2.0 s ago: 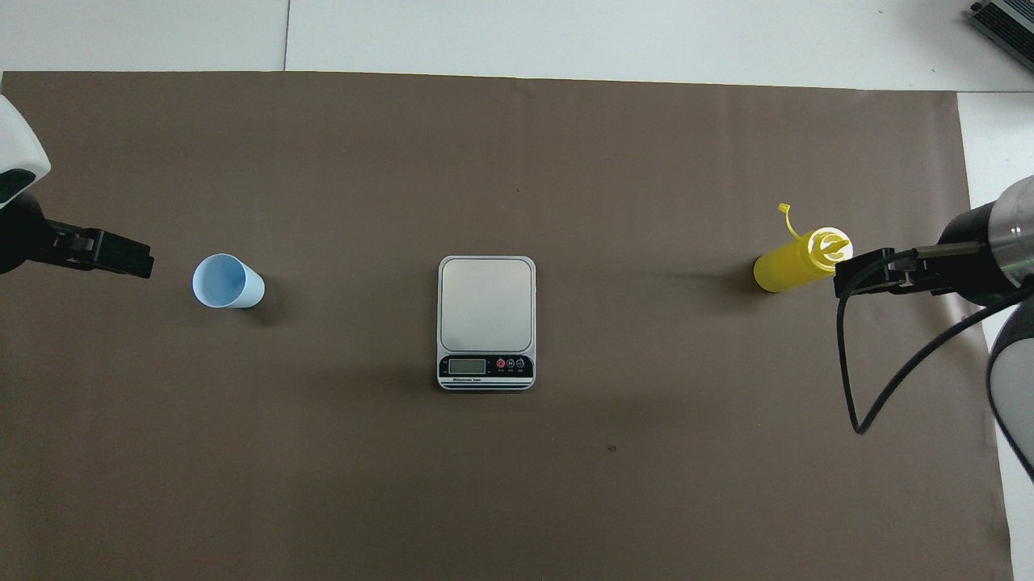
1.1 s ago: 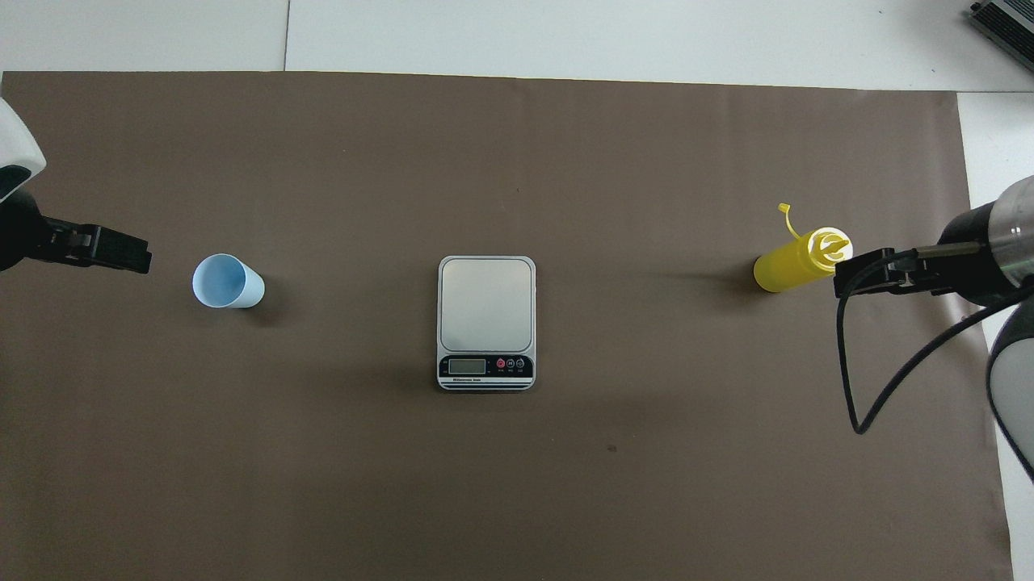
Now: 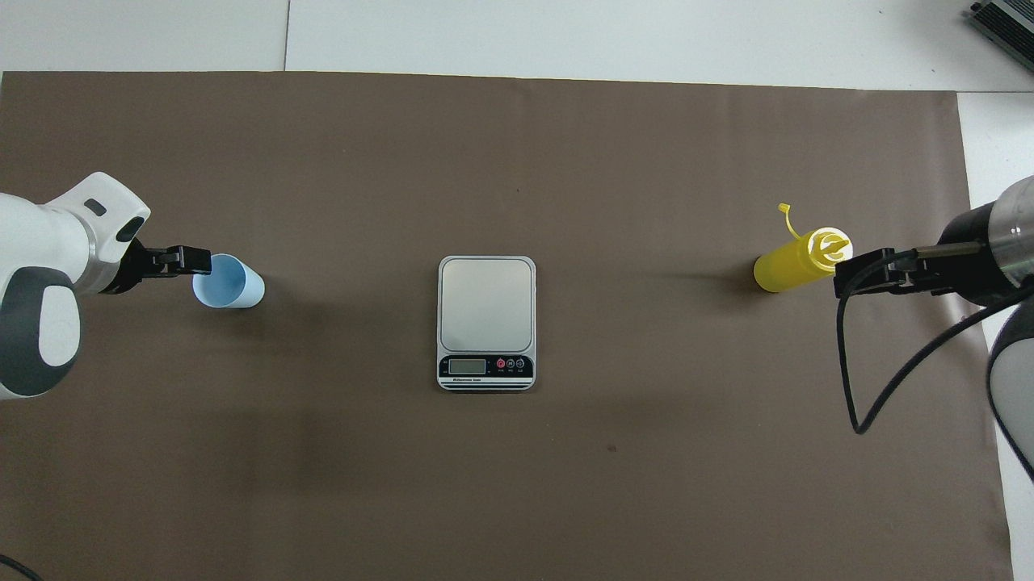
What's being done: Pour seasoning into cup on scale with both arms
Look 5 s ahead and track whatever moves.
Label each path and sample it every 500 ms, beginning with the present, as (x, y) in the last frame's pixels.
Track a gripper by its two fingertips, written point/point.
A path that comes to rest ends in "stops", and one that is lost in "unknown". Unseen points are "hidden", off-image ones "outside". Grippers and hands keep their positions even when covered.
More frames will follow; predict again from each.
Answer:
light blue cup: (228, 282) (228, 282) (227, 277) (216, 255) (283, 243) (393, 253) (458, 284) (473, 294) (479, 294) stops
robot's left gripper: (199, 263)/(134, 271) (224, 270)/(165, 283) (213, 278)/(195, 282) (194, 260)/(192, 261) (246, 231)/(243, 232) (366, 256)/(363, 257) (436, 292)/(433, 293) (455, 299)/(452, 300) (459, 301)/(456, 302) (470, 299)/(460, 304) (434, 266)/(374, 288)

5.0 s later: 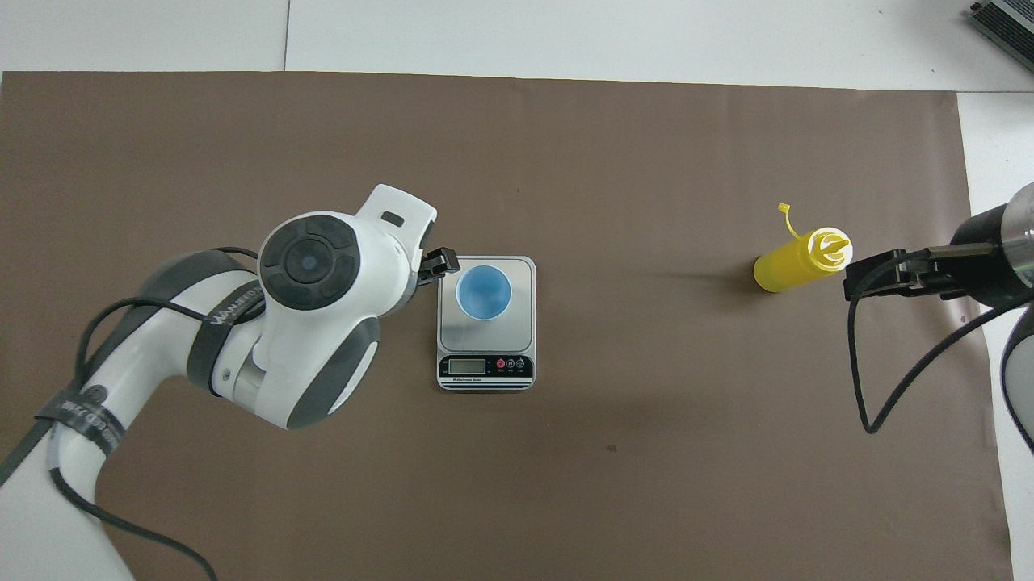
yellow squeeze bottle: (801, 261) (801, 261) (801, 261) (801, 261) (801, 261) (800, 261) (801, 260) (785, 244) (734, 210) (668, 203) (603, 220)
robot's left gripper: (434, 266)/(374, 288) (297, 254)/(226, 264) (208, 270)/(132, 265) (163, 261)/(78, 251) (139, 256)/(49, 247) (127, 261)/(37, 255) (117, 257)/(25, 254) (117, 264)/(26, 261) (119, 269)/(28, 266) stops
robot's right gripper: (941, 288)/(852, 289) (945, 291)/(860, 269) (912, 284)/(877, 217) (851, 273)/(844, 209) (814, 281)/(812, 221) (794, 287)/(793, 229) (792, 280)/(791, 239) (787, 261)/(788, 221) (721, 227)/(724, 191) (657, 224)/(660, 187) (613, 239)/(613, 203)

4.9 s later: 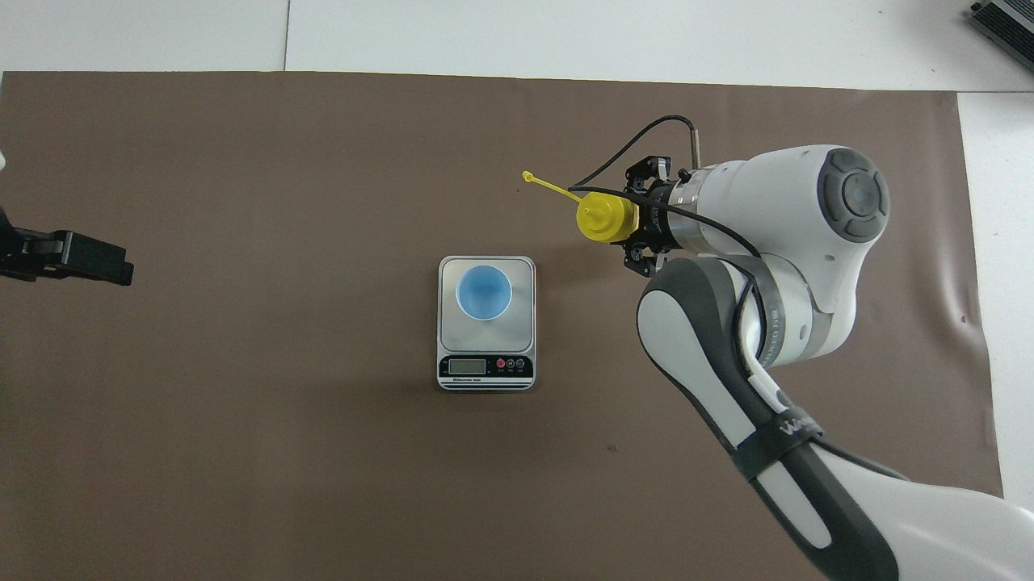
yellow squeeze bottle: (609, 218) (569, 235) (565, 245) (570, 239) (573, 237) (579, 239) (585, 239) (590, 232) (593, 221) (614, 216) (635, 211)
robot's right gripper: (618, 237)/(618, 201) (589, 250)/(587, 214) (566, 261)/(557, 229) (571, 252)/(557, 222) (575, 251)/(559, 222) (583, 252)/(563, 225) (588, 251)/(567, 223) (594, 244)/(571, 216) (595, 235)/(571, 207) (603, 229)/(584, 198) (632, 229)/(624, 191)

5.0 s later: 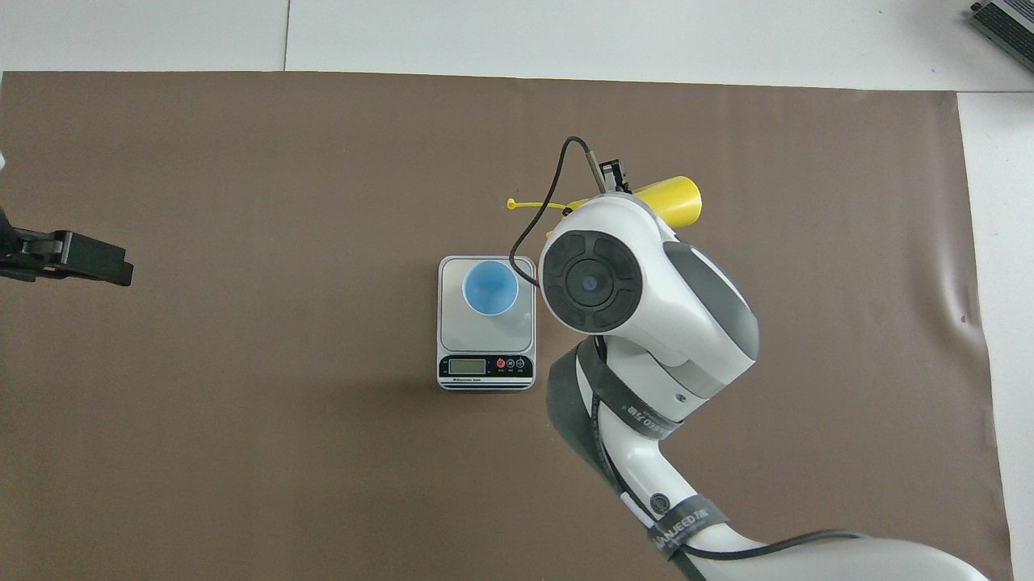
yellow squeeze bottle: (635, 211) (668, 199) (712, 199) (776, 215) (812, 229) (813, 246) (810, 251) (808, 248) (804, 237) stops
robot's right gripper: (632, 229)/(624, 191) (660, 229)/(661, 190) (714, 222)/(718, 184) (764, 241)/(767, 203) (800, 245)/(807, 209) (799, 264)/(804, 230) (798, 266)/(803, 233) (793, 262)/(799, 230) (786, 251)/(799, 208) (819, 270)/(831, 212) (848, 280)/(852, 219)

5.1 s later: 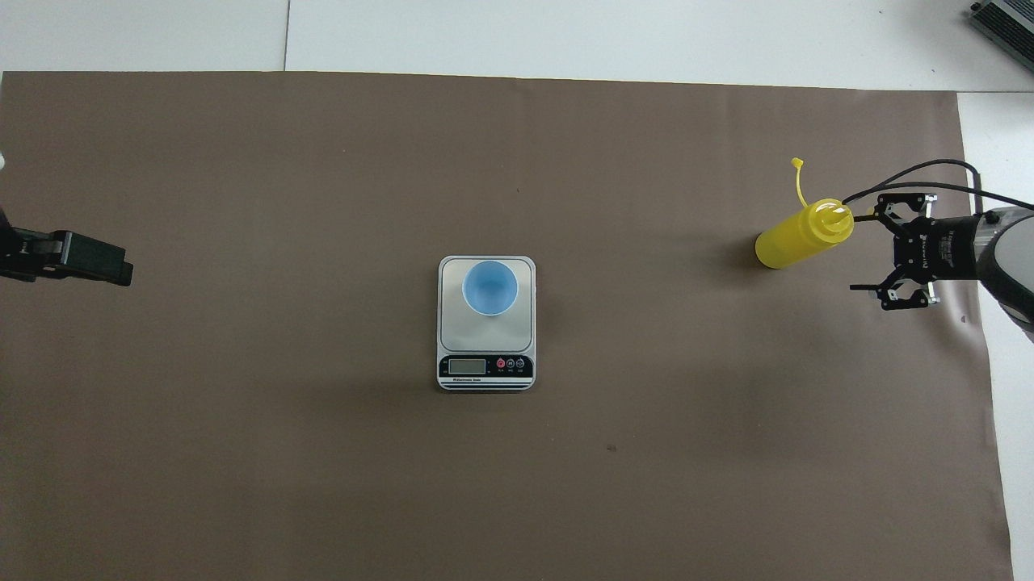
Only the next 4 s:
robot's right gripper: (855, 282)/(852, 220) (862, 294)/(834, 241) (871, 294)/(837, 246) (890, 310)/(839, 275) (885, 302)/(818, 283) (928, 276)/(845, 263) (915, 282)/(830, 272) (907, 280)/(821, 272) (922, 283)/(835, 273)

